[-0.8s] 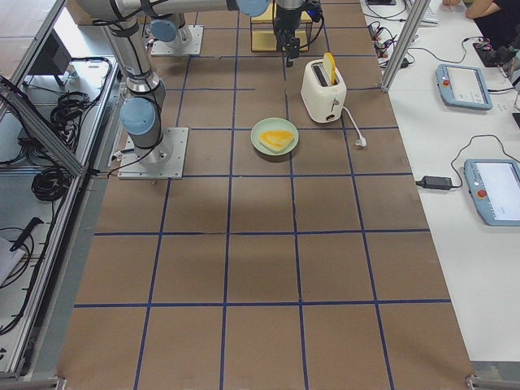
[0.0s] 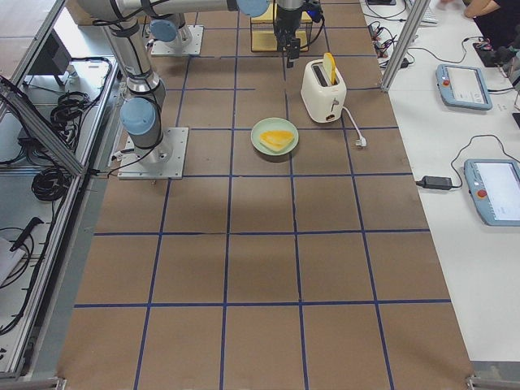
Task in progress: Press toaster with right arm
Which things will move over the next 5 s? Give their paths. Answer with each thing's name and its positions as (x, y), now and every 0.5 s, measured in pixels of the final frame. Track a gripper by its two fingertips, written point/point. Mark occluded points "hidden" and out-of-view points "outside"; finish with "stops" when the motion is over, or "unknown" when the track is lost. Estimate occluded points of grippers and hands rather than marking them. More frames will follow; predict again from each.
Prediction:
black robot gripper: (288, 67)/(291, 67) (299, 70)/(301, 70) (310, 79)/(312, 79) (321, 87)/(324, 87) (332, 95)/(334, 95) (333, 97)/(336, 97) (335, 99)/(337, 99) (335, 101)/(338, 101) (335, 105)/(338, 105) (335, 108)/(337, 108) (335, 110)/(337, 110)

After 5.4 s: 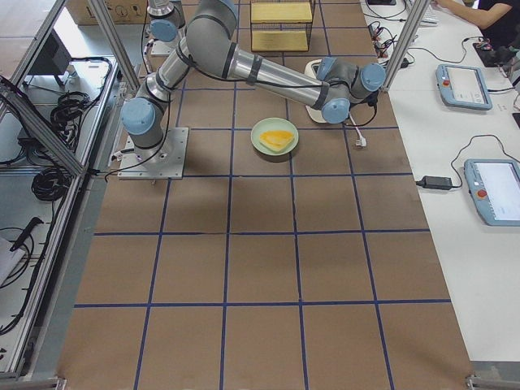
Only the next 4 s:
black robot gripper: (335, 111)/(337, 111) (337, 105)/(339, 105) (338, 98)/(341, 98) (328, 92)/(331, 92) (315, 86)/(317, 86) (302, 79)/(305, 79) (290, 67)/(293, 67) (290, 64)/(292, 64) (291, 61)/(293, 61)

